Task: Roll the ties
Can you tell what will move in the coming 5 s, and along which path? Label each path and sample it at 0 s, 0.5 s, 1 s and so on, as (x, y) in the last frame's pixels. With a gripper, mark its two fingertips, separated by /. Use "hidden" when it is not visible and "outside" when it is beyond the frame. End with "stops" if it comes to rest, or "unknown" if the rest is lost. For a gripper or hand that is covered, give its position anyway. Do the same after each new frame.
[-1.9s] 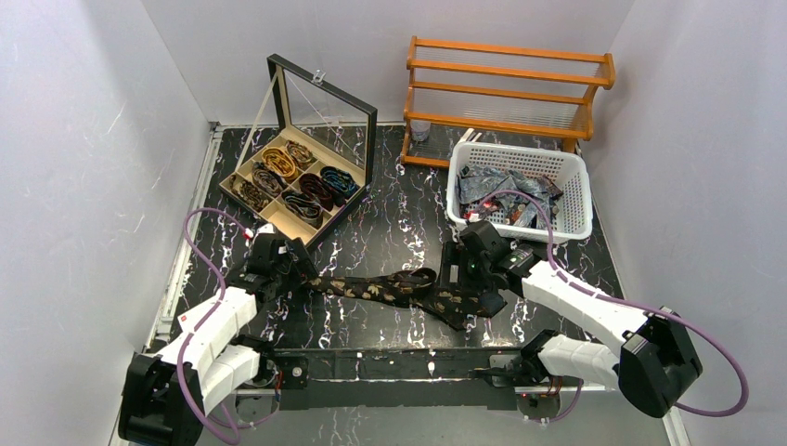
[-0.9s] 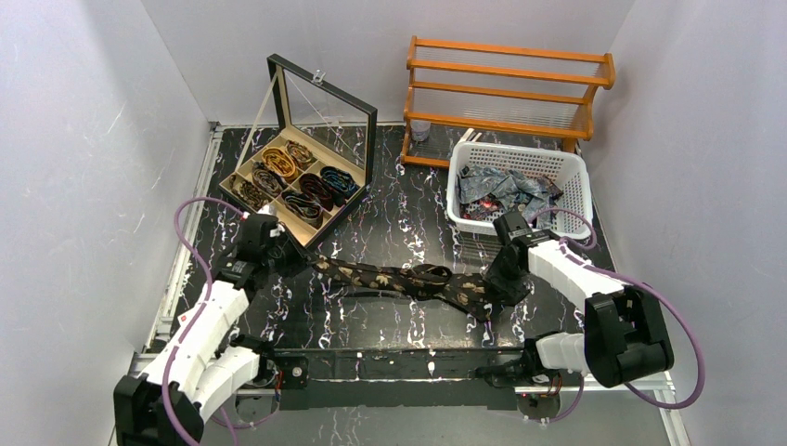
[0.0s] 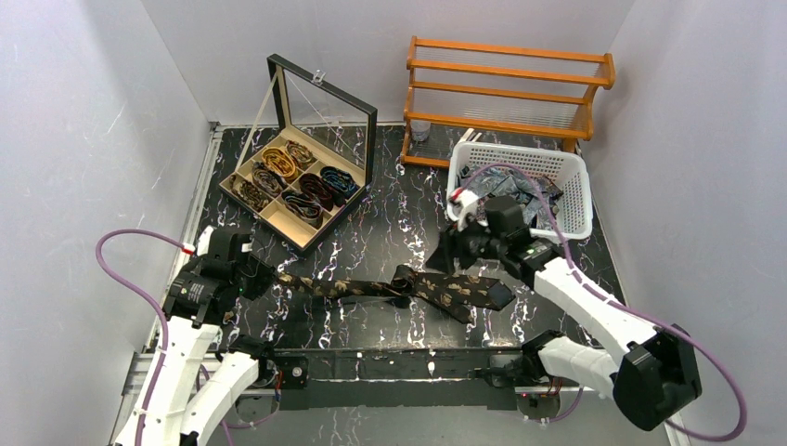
left gripper: (278, 274)/(272, 282) (286, 277)/(280, 286) (291, 275)/(284, 286) (292, 279)/(285, 289) (283, 253)/(266, 300) (275, 248)/(250, 283) (269, 254)/(245, 285) (254, 263)/(235, 293) (262, 263)/(241, 291) (304, 256)/(273, 274) (325, 255)/(293, 264)
right gripper: (428, 265)/(453, 272) (358, 326)/(371, 319) (308, 295)/(314, 285) (295, 287)/(301, 278) (318, 262)/(323, 254) (345, 296)/(335, 267) (329, 298)/(312, 266) (316, 292)/(300, 265) (343, 265)/(329, 244) (391, 259)/(410, 251) (439, 277)/(467, 282)

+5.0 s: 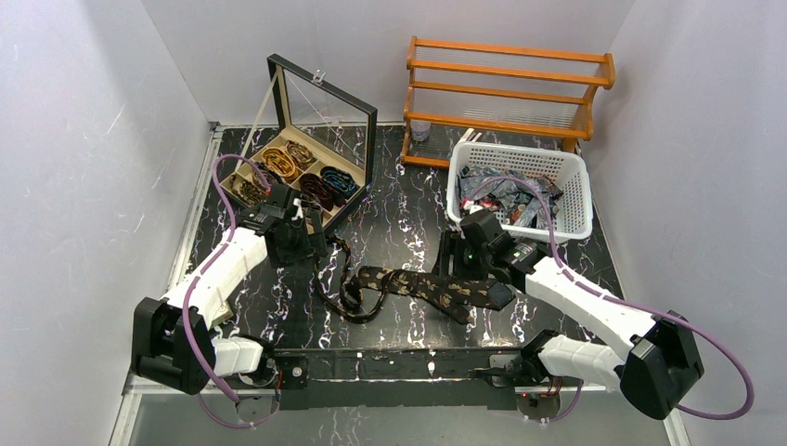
black tie with gold floral pattern: (413, 287) (413, 287) (431, 286) (433, 286) (433, 286) (435, 285) stops
left gripper: (325, 255)/(293, 264) (328, 254)/(300, 262) (330, 253)/(309, 262) (331, 253)/(315, 261) (331, 253)/(316, 261) (328, 251)/(309, 262) (312, 277)/(285, 292) (302, 272)/(278, 286) stops
right gripper: (438, 276)/(466, 281) (456, 296)/(479, 300) (484, 293)/(505, 304) (477, 262)/(505, 275) (465, 268)/(493, 278) (485, 286)/(504, 299) (507, 283)/(526, 298) (447, 260)/(473, 266) (398, 292)/(416, 292) (371, 305)/(385, 303) (361, 294)/(373, 294)

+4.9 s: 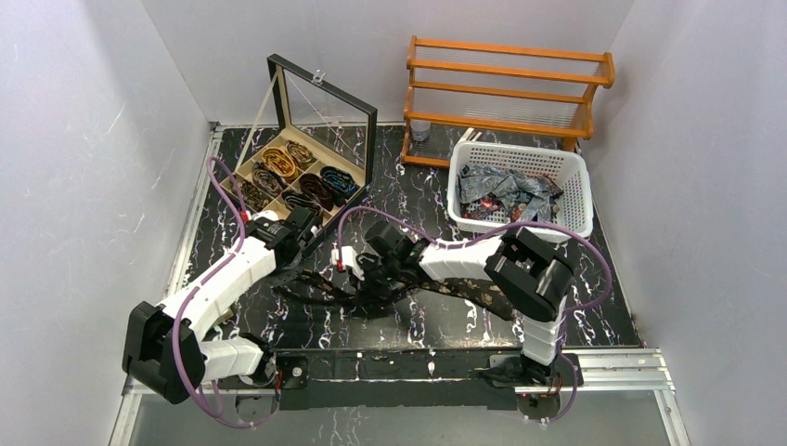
left gripper: (299, 271)/(275, 285) (303, 260)/(274, 276) (313, 258)/(281, 276) (324, 262)/(291, 281) (332, 264)/(298, 282) (330, 264)/(296, 281) (320, 263)/(290, 282) (314, 265)/(289, 284) (312, 272)/(293, 290) (309, 279)/(297, 293) (308, 282)/(299, 293)
right gripper: (360, 299)/(373, 299) (364, 270)/(377, 271) (362, 255)/(379, 248) (393, 263)/(411, 266) (416, 267)/(439, 268) (472, 282)/(495, 293) (495, 272)/(517, 289) (506, 262)/(528, 283) (438, 284)/(455, 289) (410, 283)/(425, 284) (401, 287)/(415, 286)

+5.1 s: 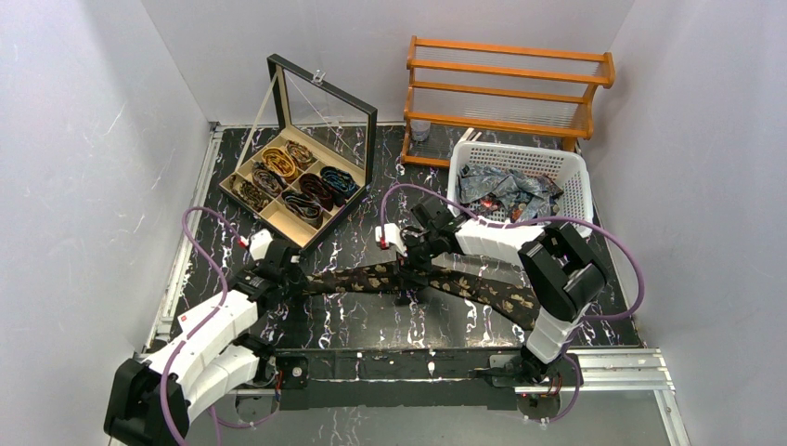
black tie with gold floral pattern: (445, 283) (438, 299) (432, 308) (432, 305) (429, 304) (426, 303) (425, 298) stops
left gripper: (307, 282)/(300, 293) (303, 265)/(294, 277) (296, 263)/(273, 288) (300, 257)/(272, 277) (302, 252)/(271, 272) (304, 247)/(269, 266) (306, 252)/(272, 271) stops
right gripper: (400, 288)/(413, 287) (398, 294)/(411, 293) (394, 304)/(406, 302) (408, 297)/(423, 299) (438, 298)/(456, 304) (467, 299)/(489, 309) (478, 279)/(499, 292) (482, 273)/(503, 285) (490, 298)/(506, 303) (493, 301)/(507, 304) (483, 292)/(499, 295)

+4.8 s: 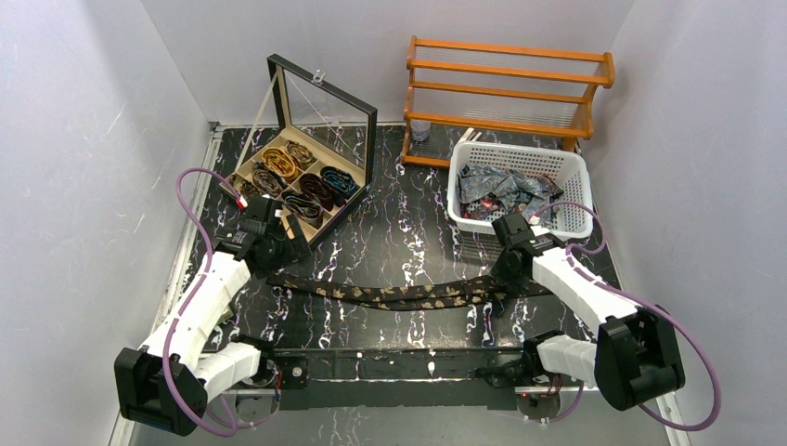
black tie with gold floral pattern: (427, 296) (426, 294) (426, 293) (455, 292) (462, 293) (462, 293) (472, 296) (480, 298) stops
left gripper: (307, 254)/(273, 272) (306, 254)/(272, 273) (305, 255)/(271, 274) (309, 261)/(275, 278) (312, 265)/(280, 282) (306, 263)/(275, 286) (308, 270)/(279, 291) (319, 278)/(292, 299) (328, 289)/(307, 307) (330, 296)/(315, 309) (327, 298)/(317, 308)
right gripper: (493, 292)/(508, 294) (467, 293)/(485, 295) (444, 292)/(463, 295) (469, 288)/(489, 292) (407, 291)/(425, 293) (355, 297)/(371, 300) (350, 306)/(365, 307) (359, 311)/(373, 311) (360, 286)/(375, 292) (361, 274)/(376, 280) (365, 275)/(380, 279)

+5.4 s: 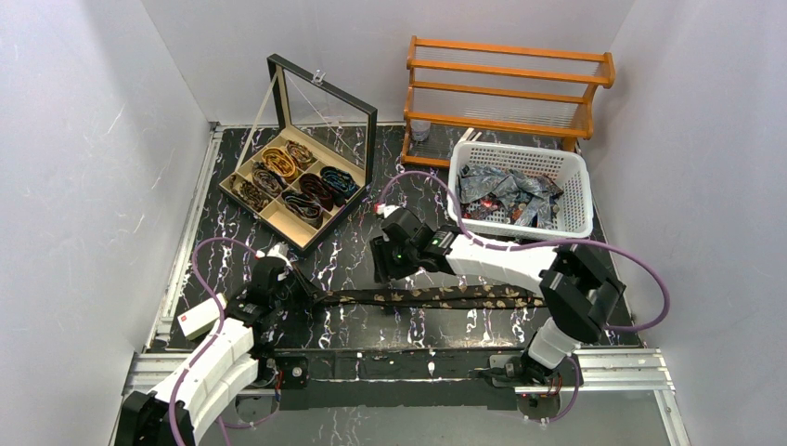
right gripper: (376, 280)/(391, 280) (439, 290)/(459, 291) (443, 291)/(461, 292) (447, 292)/(465, 293) (444, 291)/(462, 292) (448, 290)/(464, 291) (449, 293)/(465, 294) (418, 295)/(435, 298) (387, 298)/(404, 301) stops

